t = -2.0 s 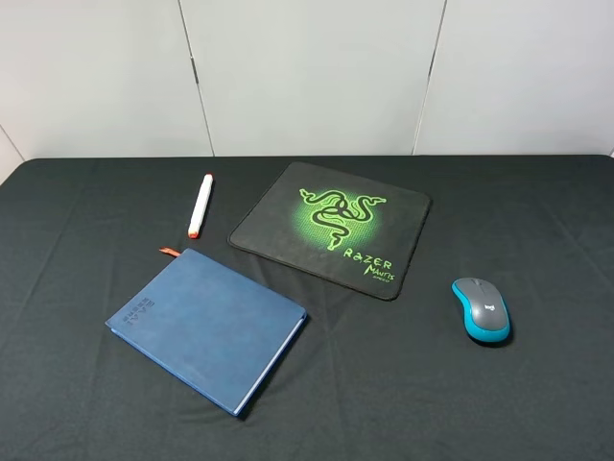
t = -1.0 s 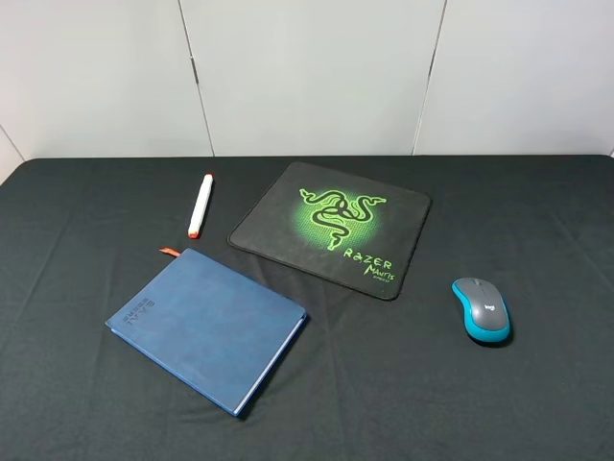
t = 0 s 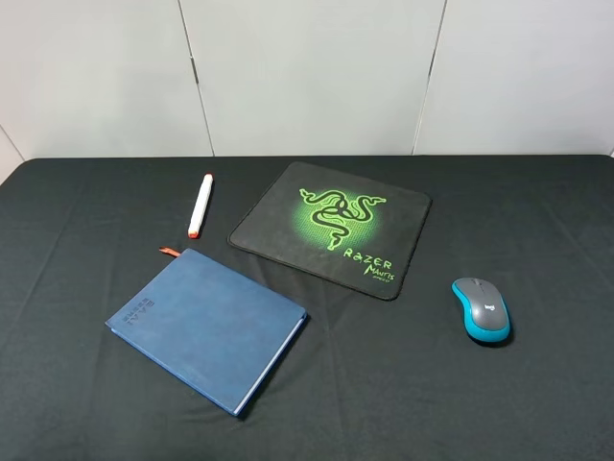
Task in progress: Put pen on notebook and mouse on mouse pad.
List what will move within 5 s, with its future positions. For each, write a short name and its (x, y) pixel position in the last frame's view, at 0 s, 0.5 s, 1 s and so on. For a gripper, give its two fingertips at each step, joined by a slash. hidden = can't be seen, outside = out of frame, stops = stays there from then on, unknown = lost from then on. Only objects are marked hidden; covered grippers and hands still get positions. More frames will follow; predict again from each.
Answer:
white pen with red ends: (201, 206) (201, 206) (201, 206) (201, 206) (201, 206) (201, 206) (201, 206) (201, 206) (204, 205) (195, 184) (197, 183)
left gripper: outside outside (85, 177)/(164, 170) (152, 183)/(221, 175) (169, 190)/(233, 182) (174, 200)/(233, 192) (179, 211)/(233, 202) (191, 213)/(222, 208) (199, 212)/(212, 208) (190, 192)/(204, 190) (191, 191)/(206, 189)

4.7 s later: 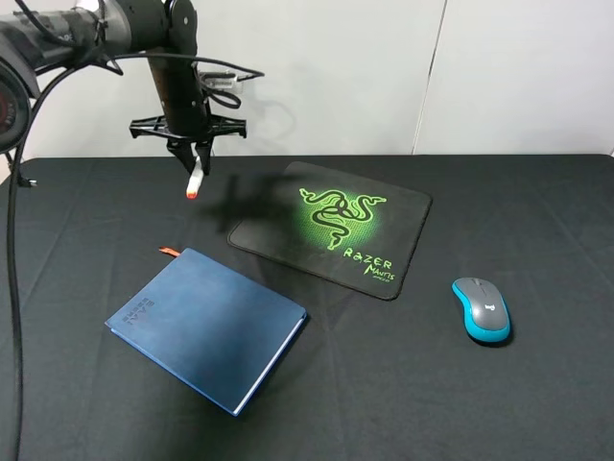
white pen with red ends: (199, 167) (196, 195) (194, 222) (201, 258) (214, 288) (218, 300) (222, 314) (217, 321) stops
left gripper: (193, 177)/(207, 175) (190, 202)/(206, 201) (186, 227)/(204, 226) (193, 260)/(212, 259) (206, 291)/(224, 286) (212, 307)/(229, 297) (217, 323)/(233, 313) (211, 331)/(227, 321) (195, 336)/(233, 314) (174, 346)/(249, 301) (130, 286)/(224, 264)

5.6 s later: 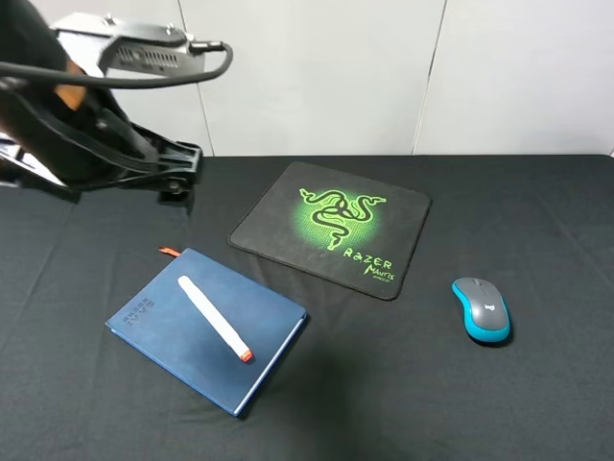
left gripper: (73, 206)/(189, 216) (3, 271)/(131, 262) (0, 293)/(3, 269) outside outside outside outside outside outside outside outside

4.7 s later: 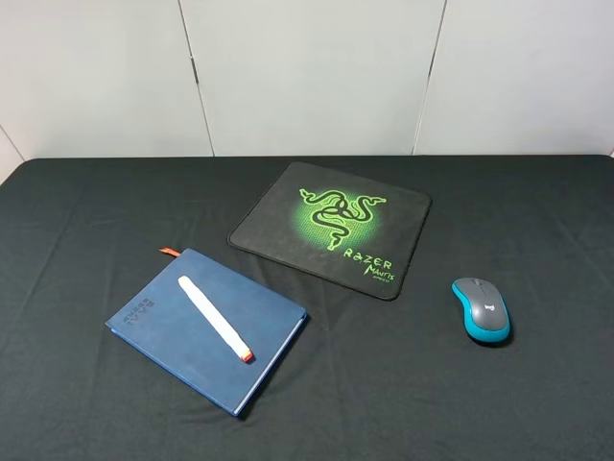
gray and teal mouse: (483, 310) (483, 310) (483, 310) (483, 310) (483, 310) (483, 310) (482, 310) (478, 310) (478, 308) (478, 279) (456, 219)
right gripper: outside outside (544, 259)/(612, 246) (489, 270)/(566, 255) (455, 288)/(528, 277) (450, 308)/(519, 295) (447, 318)/(510, 304) (456, 322)/(500, 308) (458, 320)/(498, 306) (455, 287)/(498, 274) (434, 225)/(477, 215)

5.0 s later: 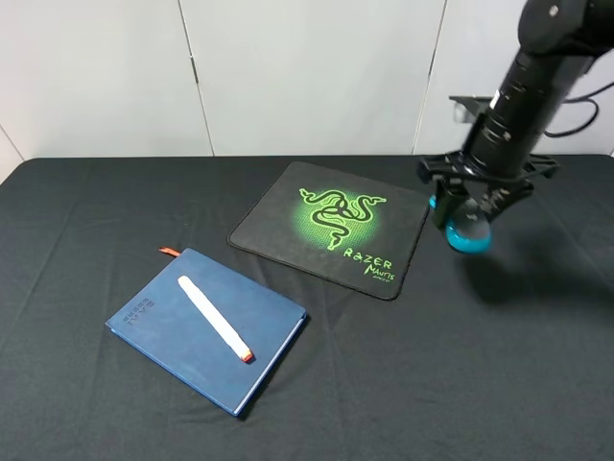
gray and teal mouse: (462, 222) (390, 202) (353, 206) (346, 215) (343, 221) stops
right gripper: (439, 228)/(484, 218) (369, 208)/(407, 199) (333, 213)/(369, 204) (325, 221)/(367, 211) (319, 218)/(372, 207) (319, 184)/(374, 173) (349, 150)/(412, 137) (423, 168)/(501, 146) (492, 192)/(582, 167) (554, 225)/(612, 204) outside

